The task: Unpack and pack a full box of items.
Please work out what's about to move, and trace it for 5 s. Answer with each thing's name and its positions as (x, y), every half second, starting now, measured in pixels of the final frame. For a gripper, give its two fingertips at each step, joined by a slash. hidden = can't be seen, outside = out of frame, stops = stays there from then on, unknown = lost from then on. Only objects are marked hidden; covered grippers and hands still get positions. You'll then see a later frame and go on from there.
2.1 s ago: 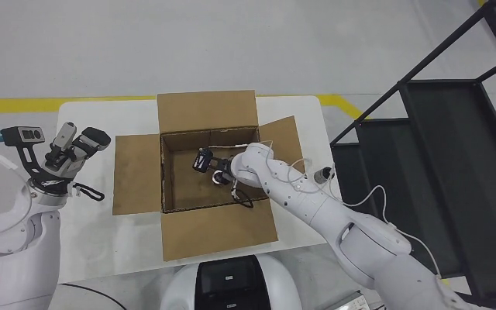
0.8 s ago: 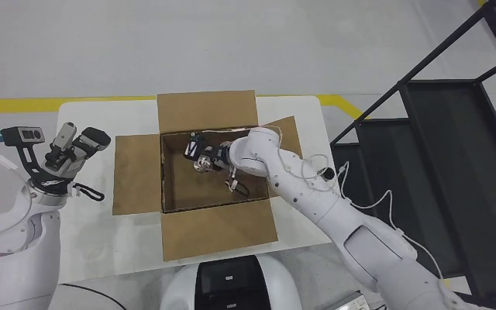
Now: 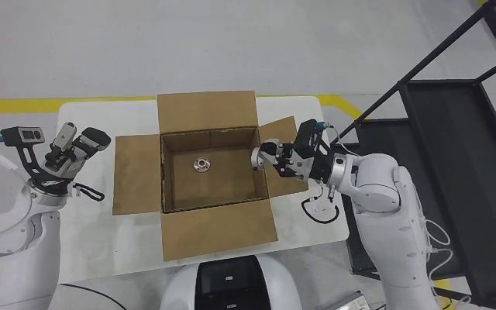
silver metal ring: (257, 158) (278, 173) (300, 187) (315, 201) (307, 209) (307, 207) (310, 204) stops
robot's right gripper: (257, 152)/(258, 151) (257, 153)/(257, 152) (314, 176)/(314, 175) (317, 196)/(317, 195) (306, 204)/(306, 203) (309, 204)/(310, 203) (317, 197)/(318, 197) (314, 201)/(315, 200) (305, 209)/(331, 188) (317, 197)/(345, 170) (276, 179)/(301, 128)

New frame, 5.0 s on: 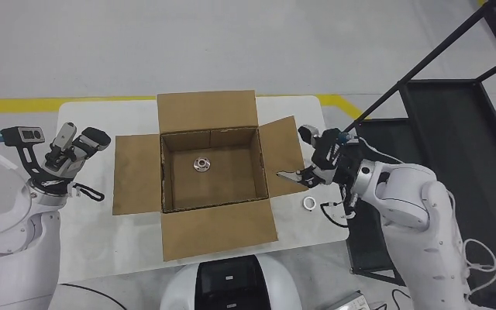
robot's right gripper: (276, 179)/(301, 128) (236, 173)/(255, 117) (236, 173)/(255, 118) (205, 200)/(201, 149) (197, 192)/(198, 150) (196, 175)/(198, 160) (188, 185)/(193, 145) (197, 188)/(205, 149) (199, 173)/(204, 155) (197, 176)/(205, 152) (197, 174)/(203, 156)

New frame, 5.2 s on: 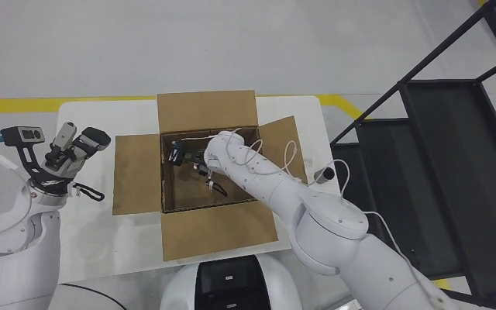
round metal flange: (201, 164) (198, 163) (199, 165) (207, 168) (226, 170) (224, 174) (226, 187) (247, 200) (278, 206) (309, 213) (321, 216)
robot's right gripper: (199, 167)/(201, 161) (196, 164)/(198, 159) (193, 165)/(193, 159) (207, 172)/(208, 166) (222, 174)/(224, 167) (225, 178)/(227, 171) (223, 186)/(224, 179) (249, 225)/(250, 217) (278, 234)/(279, 226) (319, 229)/(321, 223) (322, 212)/(325, 207)

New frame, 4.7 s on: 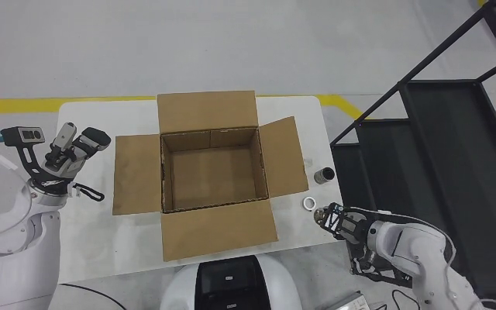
round metal flange: (322, 215) (321, 216) (321, 218) (320, 217) (321, 218) (320, 218) (320, 219) (321, 217) (326, 207) (316, 196) (290, 185)
robot's right gripper: (320, 219)/(323, 213) (321, 217)/(324, 213) (320, 218)/(324, 214) (312, 223)/(334, 200) (318, 230)/(342, 204) (315, 222)/(327, 210) (312, 227)/(331, 208) (318, 220)/(323, 215) (323, 207)/(328, 203) (314, 196)/(320, 190) (288, 190)/(293, 180)

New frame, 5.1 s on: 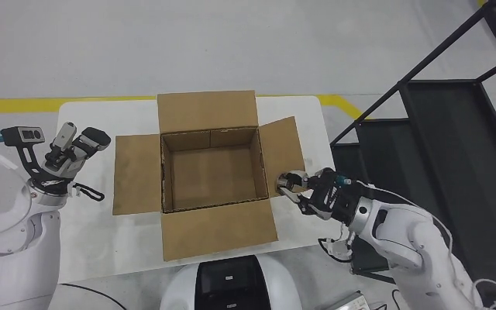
round metal flange: (285, 183) (255, 175) (233, 165) (227, 177) (221, 198) stops
robot's right gripper: (280, 188)/(285, 177) (250, 183)/(254, 172) (229, 165)/(233, 156) (223, 175)/(228, 166) (211, 186)/(229, 149) (239, 202)/(260, 145) (295, 206)/(326, 165) (299, 229)/(324, 192) (292, 224)/(318, 194) (290, 218)/(317, 194) (305, 205)/(319, 196)

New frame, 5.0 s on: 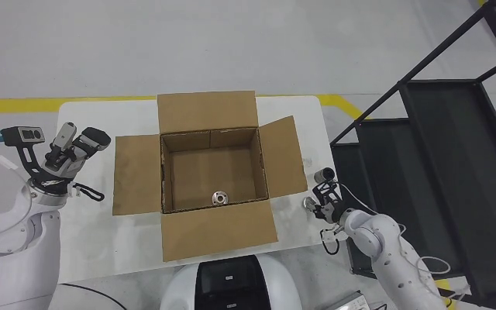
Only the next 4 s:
silver metal ring: (309, 203) (309, 203) (311, 201) (313, 199) (310, 191) (269, 165) (235, 163) (224, 164) (222, 162)
robot's right gripper: (305, 205)/(319, 196) (307, 205)/(320, 198) (307, 201)/(316, 197) (312, 192)/(312, 191) (322, 186)/(323, 185) (277, 157)/(277, 156) (230, 154)/(231, 153) (215, 166)/(225, 140) (244, 182)/(268, 129)

